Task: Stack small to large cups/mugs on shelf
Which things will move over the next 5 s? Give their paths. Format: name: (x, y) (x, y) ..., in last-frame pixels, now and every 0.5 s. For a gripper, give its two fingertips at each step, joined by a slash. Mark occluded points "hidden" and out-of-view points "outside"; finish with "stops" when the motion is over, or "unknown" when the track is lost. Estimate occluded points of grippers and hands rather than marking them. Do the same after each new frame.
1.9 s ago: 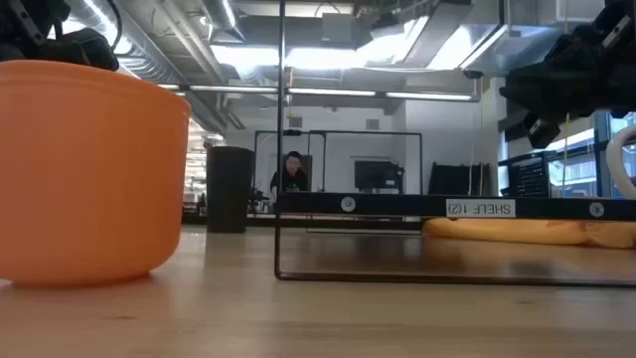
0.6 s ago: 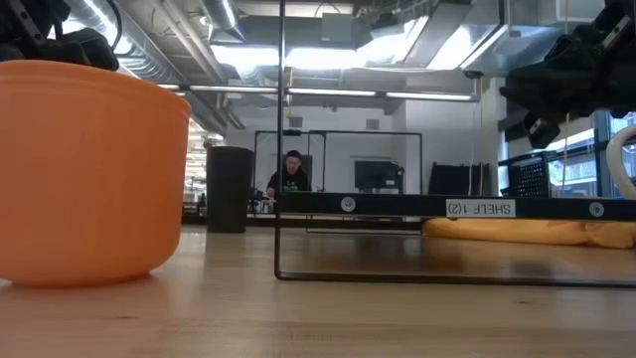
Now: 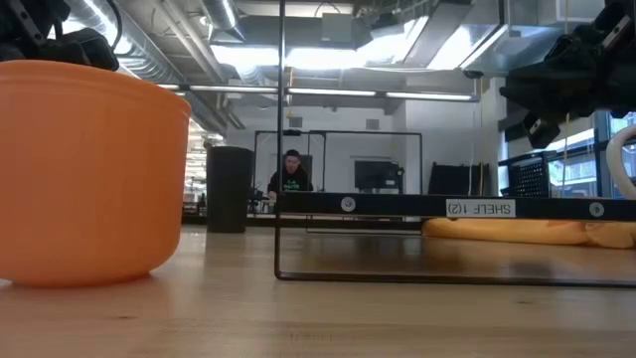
robot's right gripper: (508, 77)/(499, 91) (508, 77)/(499, 91) (508, 77)/(499, 91) (508, 76)/(499, 90) (508, 76)/(499, 90) (519, 16)/(507, 32) outside outside outside outside outside

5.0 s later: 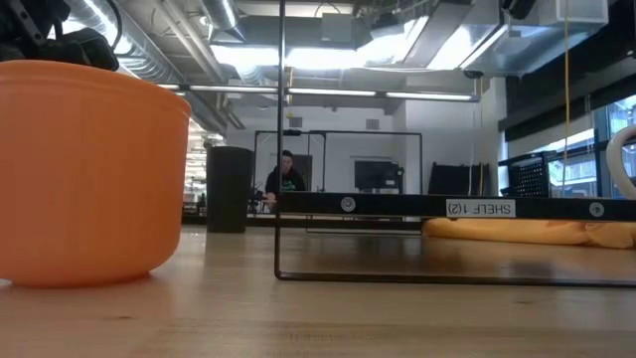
robot's left gripper: (126, 101)/(124, 97) (126, 101)/(124, 97) (126, 101)/(124, 97) (126, 101)/(124, 97) (126, 101)/(124, 97) (137, 102)/(135, 99) (165, 87)/(165, 83) (173, 97)/(173, 94) (174, 92)/(175, 89) (175, 72)/(175, 70) (189, 116)/(192, 114)
robot's right gripper: outside outside outside outside outside outside/(456, 2) outside/(453, 13) (452, 1)/(453, 14) stops

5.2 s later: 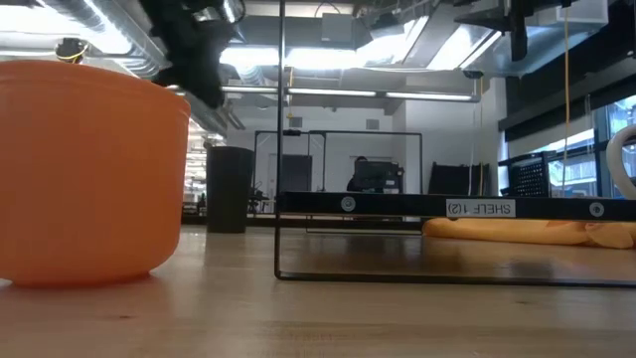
dark grey cup: (230, 189) (230, 189) (230, 189) (230, 189) (231, 189) (245, 171) (297, 111) (343, 122) (354, 136) (365, 149) (372, 161)
robot's left gripper: (219, 106)/(224, 103) (211, 135)/(220, 132) (213, 147)/(223, 144) (215, 156)/(224, 154) (223, 155)/(225, 154) (230, 144)/(230, 144) (281, 79)/(281, 79) (330, 99)/(330, 99) (338, 118)/(338, 118) (347, 132)/(347, 132) (350, 131)/(350, 131)
robot's right gripper: (451, 7)/(453, 20) (451, 10)/(453, 24) (451, 12)/(453, 25) (452, 15)/(454, 28) (452, 15)/(454, 28) (462, 10)/(464, 23) (480, 36)/(485, 47) (480, 36)/(485, 47) (480, 38)/(485, 49) (478, 36)/(483, 47) (475, 33)/(480, 45)

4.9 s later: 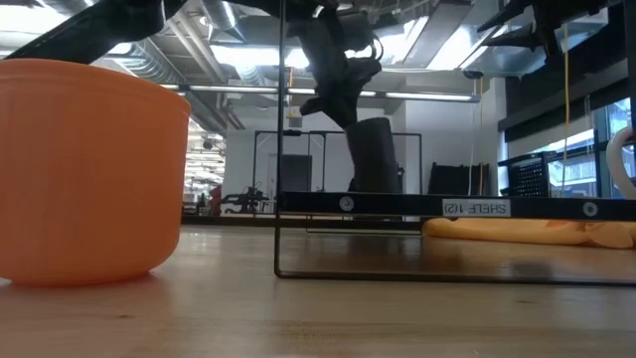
robot's left gripper: (354, 132)/(354, 132) (346, 132)/(347, 132) (346, 130)/(349, 129) (345, 91)/(347, 89) (370, 66)/(372, 63) (364, 126)/(367, 124) (373, 122)/(376, 121) (372, 123)/(375, 122) (371, 124)/(373, 123) (394, 91)/(396, 88) (386, 68)/(388, 65)
robot's right gripper: (476, 33)/(480, 45) (476, 34)/(480, 46) (476, 35)/(480, 47) (474, 37)/(477, 50) (476, 71)/(480, 80) (464, 30)/(466, 33) (464, 23)/(466, 26) (466, 26)/(467, 28) (466, 26)/(467, 29) (512, 55)/(514, 57) (633, 44)/(634, 47)

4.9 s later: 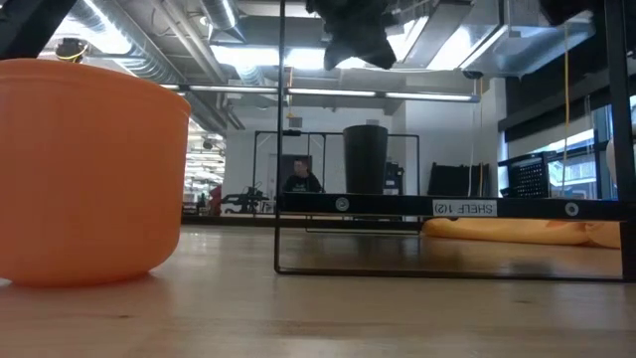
red mug with white handle: (628, 164) (628, 164) (628, 164) (628, 164) (628, 164) (628, 164) (628, 164) (628, 164) (627, 166) (624, 168) (598, 158)
robot's left gripper: (388, 67)/(391, 64) (389, 53)/(391, 49) (390, 50)/(392, 46) (388, 55)/(389, 51) (388, 55)/(389, 51) (387, 55)/(389, 51) (383, 60)/(384, 56) stops
robot's right gripper: (609, 52)/(611, 55) outside outside outside outside outside outside outside outside outside outside

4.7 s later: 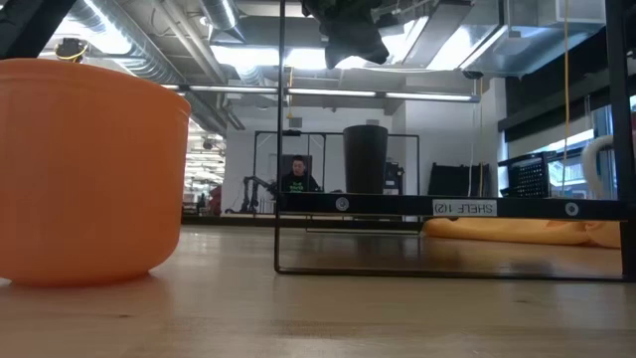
red mug with white handle: (622, 169) (582, 150) (533, 134) (454, 131) (405, 141) (380, 145) (379, 153) (379, 157) (379, 161) stops
robot's left gripper: (383, 60)/(384, 56) (383, 60)/(384, 57) (378, 66)/(380, 62) (365, 19)/(367, 15) (346, 30)/(348, 27) (299, 35)/(301, 32) (294, 40)/(296, 37) (294, 40)/(295, 37) (293, 42)/(295, 39) (285, 68)/(287, 65) (291, 69)/(293, 65)
robot's right gripper: outside outside (547, 102)/(550, 103) (473, 114)/(475, 115) (419, 123)/(421, 124) (397, 132)/(399, 134) (395, 138)/(397, 139) (394, 139)/(396, 140) (391, 137)/(397, 141) (386, 136)/(393, 140) (378, 113)/(384, 117)

